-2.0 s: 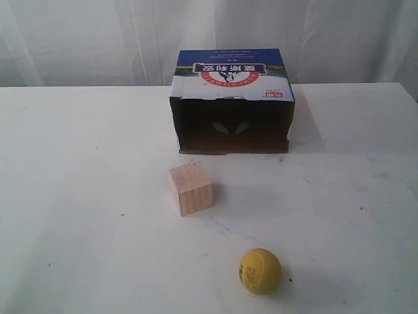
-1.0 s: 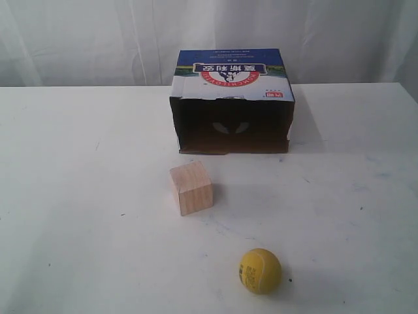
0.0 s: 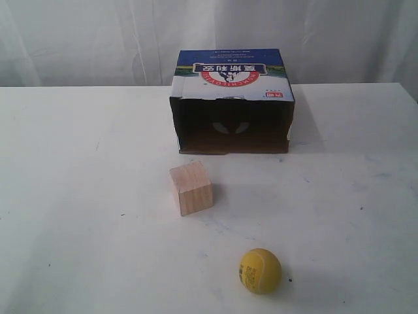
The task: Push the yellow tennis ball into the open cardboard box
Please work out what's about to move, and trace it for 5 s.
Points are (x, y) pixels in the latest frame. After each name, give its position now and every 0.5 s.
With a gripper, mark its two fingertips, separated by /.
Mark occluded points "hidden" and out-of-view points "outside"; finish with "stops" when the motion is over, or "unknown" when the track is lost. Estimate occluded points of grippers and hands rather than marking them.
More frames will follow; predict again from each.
yellow tennis ball: (261, 271) (261, 271) (261, 271) (261, 271) (261, 271) (261, 271) (261, 271) (261, 271) (261, 271) (264, 251) (271, 219)
robot's right gripper: outside (302, 119)/(302, 119) (325, 111)/(325, 111) (329, 116)/(329, 116) (346, 107)/(346, 107) (378, 192)/(378, 192) (305, 213)/(305, 213) (263, 247)/(263, 247) (253, 273)/(253, 273) (255, 247)/(255, 247) (268, 189)/(268, 189)

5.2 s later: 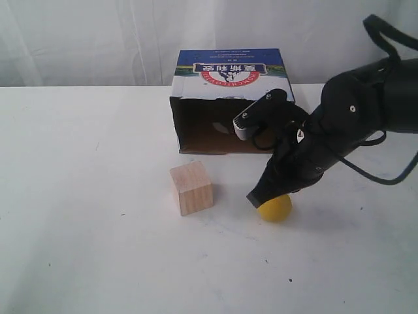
yellow tennis ball: (274, 205) (276, 196) (278, 186) (277, 178) (262, 165) (247, 152) (208, 152) (178, 152) (184, 153) (197, 154) (204, 155)
robot's right gripper: (275, 184)/(275, 184) (277, 175)/(277, 175) (286, 155)/(287, 154) (292, 203)/(292, 203) (262, 88)/(262, 88) (275, 160)/(275, 160) (190, 140)/(190, 140) (182, 146)/(182, 146) (203, 138)/(203, 138) (198, 131)/(198, 131) (200, 144)/(200, 144)

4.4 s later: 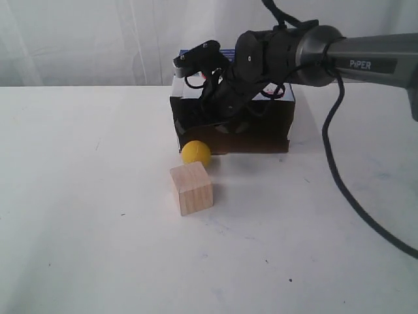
yellow tennis ball: (196, 154) (203, 155) (209, 155) (216, 155) (222, 153) (227, 152) (232, 149) (233, 143) hidden hidden (247, 94)
robot's right gripper: (201, 123)/(201, 123) (198, 145)/(198, 145) (220, 135)/(220, 135) (217, 131)/(217, 131) (214, 156)/(214, 156) (223, 121)/(223, 121) (234, 172)/(234, 171) (239, 132)/(239, 132) (237, 125)/(237, 125) (279, 147)/(279, 147) (344, 170)/(345, 170)

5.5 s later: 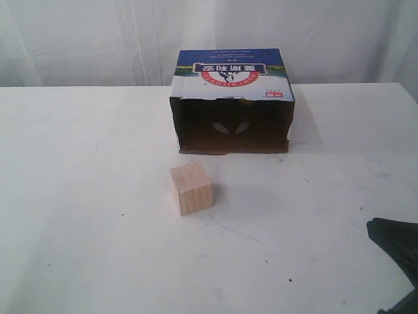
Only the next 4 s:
robot's right gripper: (377, 230)/(377, 230) outside outside outside outside outside stops

